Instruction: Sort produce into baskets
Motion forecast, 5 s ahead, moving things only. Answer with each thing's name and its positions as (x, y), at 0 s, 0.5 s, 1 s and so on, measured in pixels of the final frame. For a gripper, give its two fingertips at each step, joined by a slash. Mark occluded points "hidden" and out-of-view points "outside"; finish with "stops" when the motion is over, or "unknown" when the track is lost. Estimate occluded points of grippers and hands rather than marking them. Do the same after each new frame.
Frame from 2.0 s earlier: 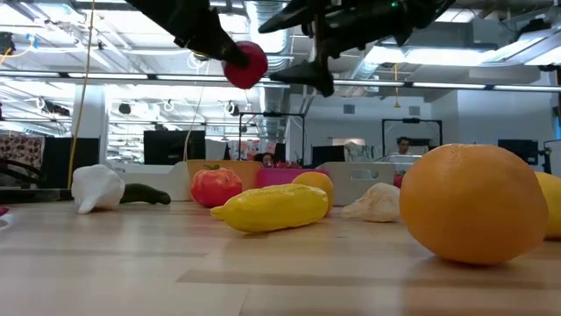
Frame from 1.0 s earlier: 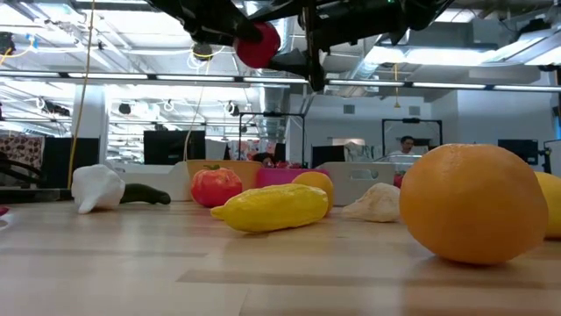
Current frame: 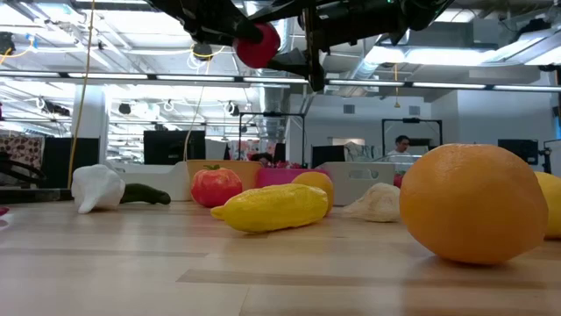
dark red round fruit: (257, 45) (284, 66) (338, 105) (393, 144) (393, 144) (392, 149) hidden hidden hidden hidden hidden
robot's left gripper: (255, 46)/(261, 40) (244, 51)/(255, 56) (244, 65)/(243, 71) (240, 73)/(237, 77) (235, 79)/(234, 80) (234, 81)/(234, 80) (213, 109)/(226, 106) (196, 134)/(213, 136) (200, 160)/(221, 167) (206, 164)/(230, 170) (204, 164)/(233, 165)
robot's right gripper: (249, 22)/(257, 62) (277, 55)/(288, 82) (360, 133)/(380, 138) (379, 145)/(401, 147) (379, 145)/(400, 147) (377, 145)/(401, 148) (377, 145)/(402, 148) (374, 141)/(399, 145) (349, 112)/(372, 119) (330, 96)/(351, 107) (319, 82)/(338, 97)

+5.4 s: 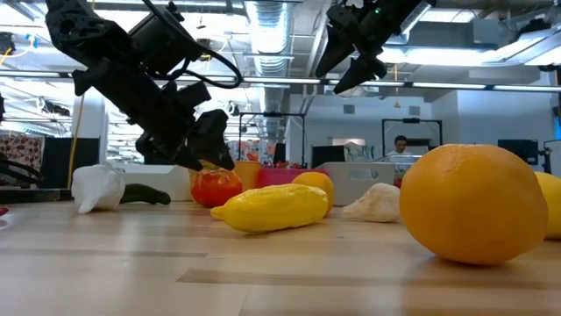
red-orange tomato: (216, 187) (214, 186) (219, 176) (253, 136) (287, 97) (300, 74) (309, 51) (312, 41) (310, 40) (320, 64) (363, 109)
robot's left gripper: (203, 167)/(232, 168) (204, 187)/(232, 191) (208, 189)/(231, 193) (254, 155)/(273, 158) (289, 104)/(308, 106) (298, 86)/(319, 83) (309, 65)/(330, 58) (312, 54)/(333, 46) (310, 55)/(332, 48) (290, 60)/(318, 60) (279, 77)/(291, 82)
robot's right gripper: (316, 77)/(335, 93) (316, 76)/(334, 93) (316, 77)/(334, 93) (315, 73)/(332, 93) (319, 48)/(323, 81) (309, 50)/(318, 78) (310, 30)/(316, 70) (306, 23)/(311, 61) (307, 25)/(311, 60) (305, 48)/(315, 74) (354, 116)/(372, 120)

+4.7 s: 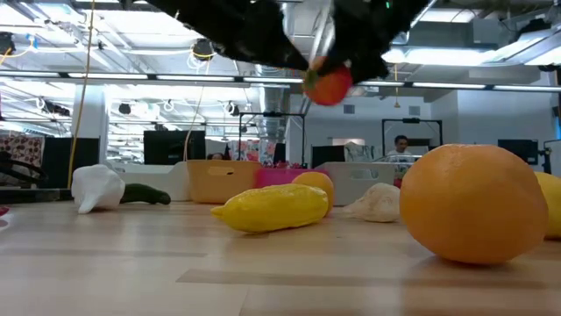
red-orange tomato: (328, 81) (386, 127) (406, 134) (409, 150) (409, 150) (413, 160) hidden hidden hidden hidden hidden
robot's left gripper: (283, 64)/(305, 68) (275, 84)/(284, 93) (275, 85)/(285, 94) (275, 86)/(285, 95) (275, 86)/(285, 95) (265, 88)/(269, 99) (197, 115)/(190, 123) (153, 156)/(141, 171) (152, 161)/(147, 173) (142, 167)/(146, 175) (138, 173)/(142, 180)
robot's right gripper: (321, 79)/(335, 94) (376, 130)/(396, 131) (393, 138)/(416, 138) (397, 154)/(420, 152) (396, 153)/(420, 152) (397, 154)/(423, 152) (396, 137)/(422, 137) (377, 105)/(398, 111) (350, 77)/(367, 92) (345, 51)/(357, 74) (349, 28)/(356, 59)

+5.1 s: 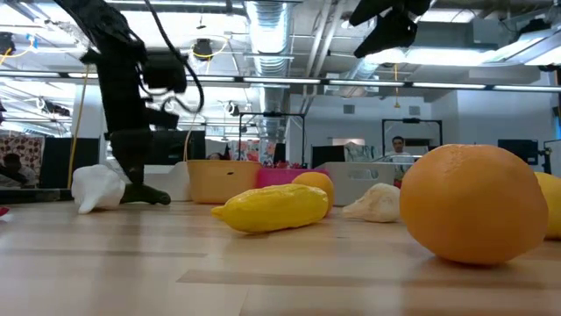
green cucumber: (137, 194) (137, 194) (139, 194) (139, 194) (140, 194) (141, 193) (145, 189) (155, 167) (163, 138) (157, 144) hidden
robot's left gripper: (136, 180)/(138, 189) (137, 195)/(138, 206) (146, 186)/(147, 190) (147, 187)/(147, 189) (148, 188)/(148, 189) (148, 188)/(148, 188) (161, 181)/(161, 181) (167, 158)/(167, 158) (180, 125)/(180, 125) (167, 138)/(167, 138) (171, 139)/(172, 141)

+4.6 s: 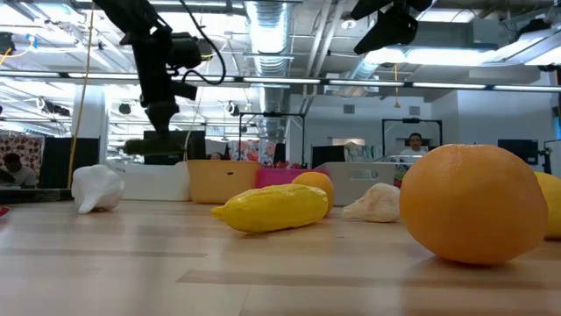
red chili pepper: hidden hidden hidden hidden hidden hidden hidden hidden hidden (346, 103) (333, 60)
robot's left gripper: (165, 141)/(165, 141) (172, 138)/(173, 141) (174, 139)/(177, 142) (176, 139)/(178, 142) (176, 139)/(178, 142) (175, 139)/(178, 142) (175, 140)/(178, 142) (180, 140)/(182, 142) (220, 126)/(219, 124) (269, 70)/(264, 65) (294, 18)/(290, 12)
robot's right gripper: (352, 18)/(356, 52) (354, 18)/(357, 53) (376, 74)/(393, 91) (432, 161)/(462, 156) (442, 198)/(474, 198) (446, 210)/(475, 212) (452, 211)/(468, 212) (447, 208)/(451, 209) (374, 160)/(377, 163) (337, 105)/(339, 108) (323, 44)/(323, 48)

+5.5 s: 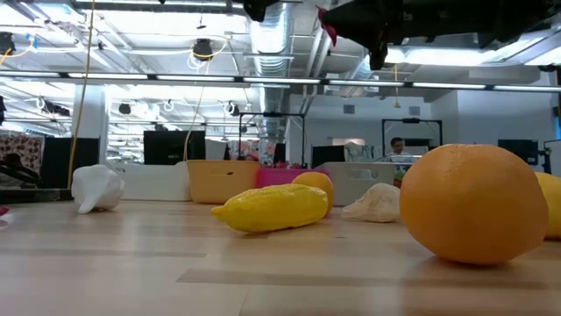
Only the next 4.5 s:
red chili pepper: (328, 25) (328, 25) (328, 25) (327, 27) (313, 46) (269, 74) (213, 112) hidden hidden hidden
robot's left gripper: outside (324, 10)/(324, 2) (329, 11)/(329, 7) (329, 10)/(329, 9) (320, 34)/(320, 33) (277, 60)/(278, 60) (210, 111)/(210, 111) (189, 149)/(189, 149) (185, 160)/(186, 164) (152, 131)/(155, 130)
robot's right gripper: (321, 19)/(321, 23) (321, 19)/(321, 24) (321, 20)/(321, 24) (321, 19)/(321, 26) (324, 32)/(324, 53) (339, 65)/(340, 82) (347, 85)/(350, 102) (351, 93)/(353, 109) stops

